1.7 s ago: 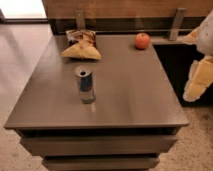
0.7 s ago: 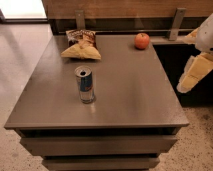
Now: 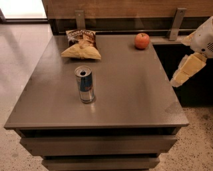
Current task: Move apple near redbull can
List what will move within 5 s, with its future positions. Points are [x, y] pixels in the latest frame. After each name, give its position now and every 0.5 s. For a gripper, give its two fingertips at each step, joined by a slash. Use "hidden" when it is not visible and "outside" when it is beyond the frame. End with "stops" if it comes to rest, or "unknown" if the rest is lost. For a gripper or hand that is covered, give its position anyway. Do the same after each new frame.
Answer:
white gripper with yellow fingers: [173, 84]/[182, 41] [168, 73]/[180, 35] [162, 62]/[177, 28] [154, 60]/[169, 30] [145, 58]/[161, 32] [141, 57]/[157, 34] [140, 54]/[157, 34] [139, 52]/[157, 33] [138, 51]/[155, 33] [136, 50]/[153, 33] [135, 49]/[150, 34]

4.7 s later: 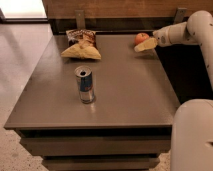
red apple: [142, 41] [140, 41] [139, 42] [137, 41] [136, 38] [135, 35] [131, 37] [128, 41] [124, 44] [117, 50] [108, 58]
white gripper with yellow fingers: [136, 49]/[153, 33] [135, 49]/[148, 34] [134, 48]/[143, 36] [133, 47]/[140, 36] [132, 44]/[139, 33] [131, 42]/[138, 30] [129, 45]/[134, 31] [127, 48]/[131, 33] [124, 52]/[126, 36] [118, 58]/[119, 41] [110, 66]/[109, 49]

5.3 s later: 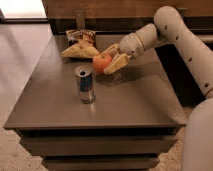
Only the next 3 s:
red apple: [103, 63] [101, 69] [101, 74] [101, 77] [101, 78] [101, 80] [101, 81]
white gripper with yellow fingers: [105, 72]/[103, 53] [104, 78]/[101, 59] [104, 83]/[100, 64] [103, 86]/[99, 67] [103, 88]/[99, 69] [110, 90]/[101, 65] [118, 92]/[103, 61]

